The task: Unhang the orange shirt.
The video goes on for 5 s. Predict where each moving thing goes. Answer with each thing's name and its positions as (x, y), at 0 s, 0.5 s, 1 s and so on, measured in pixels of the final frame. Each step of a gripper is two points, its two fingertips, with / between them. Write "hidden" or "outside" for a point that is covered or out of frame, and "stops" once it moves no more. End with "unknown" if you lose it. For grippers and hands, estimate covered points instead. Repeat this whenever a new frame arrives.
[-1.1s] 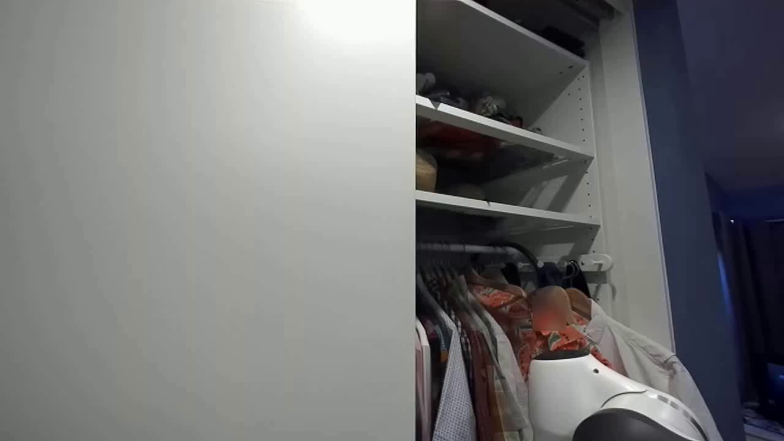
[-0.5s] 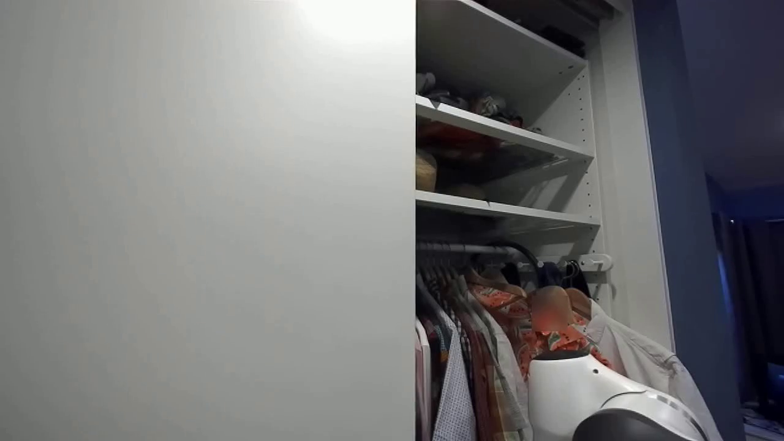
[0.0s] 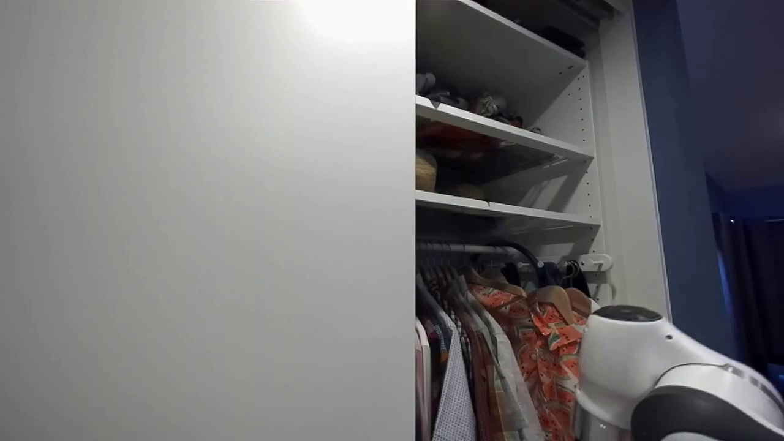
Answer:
gripper: outside outside (584, 401)/(552, 407) (592, 370)/(561, 371) (623, 305)/(589, 303) (617, 295)/(584, 292) (607, 307)/(576, 302) (592, 305)/(564, 301) (574, 307)/(554, 304) (558, 303)/(551, 302) (561, 297)/(556, 297)

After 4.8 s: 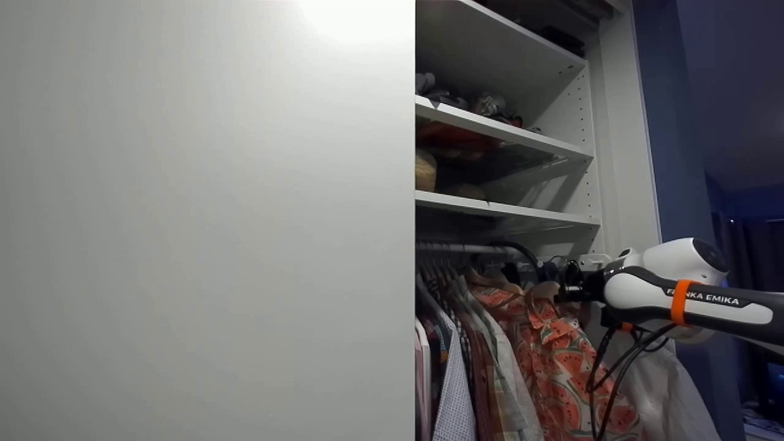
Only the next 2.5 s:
orange watermelon-print shirt: (559, 366) (549, 378) (540, 389) hidden hidden hidden
gripper: (561, 300)/(556, 300) (560, 295)/(555, 294) (545, 336)/(540, 336) (556, 409)/(550, 409) outside (607, 429)/(600, 429)

